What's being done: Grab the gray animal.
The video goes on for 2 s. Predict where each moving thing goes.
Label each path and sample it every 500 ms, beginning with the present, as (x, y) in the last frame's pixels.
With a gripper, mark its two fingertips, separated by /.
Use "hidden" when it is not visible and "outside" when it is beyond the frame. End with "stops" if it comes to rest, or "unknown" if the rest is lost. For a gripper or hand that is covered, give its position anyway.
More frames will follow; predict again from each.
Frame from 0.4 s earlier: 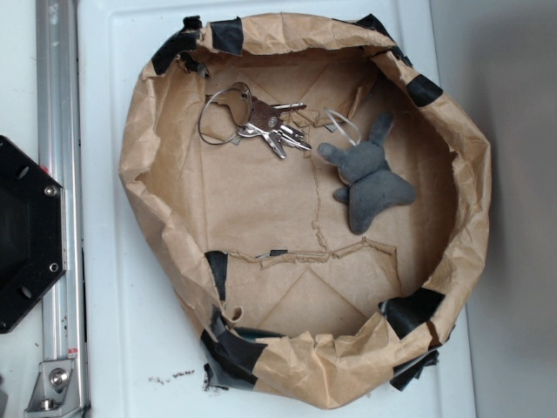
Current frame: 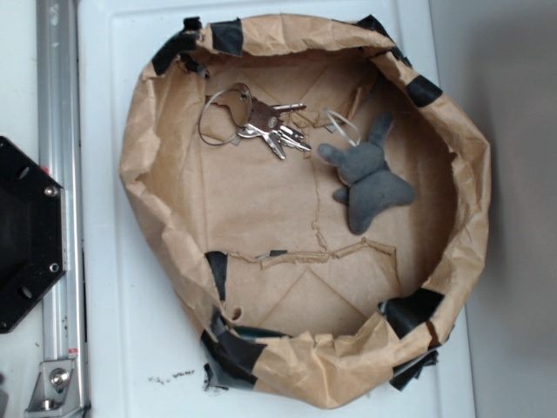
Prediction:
black robot gripper: outside (197, 139)/(259, 153) (294, 146)/(366, 152) (312, 156)/(382, 161) (330, 167)/(399, 170)

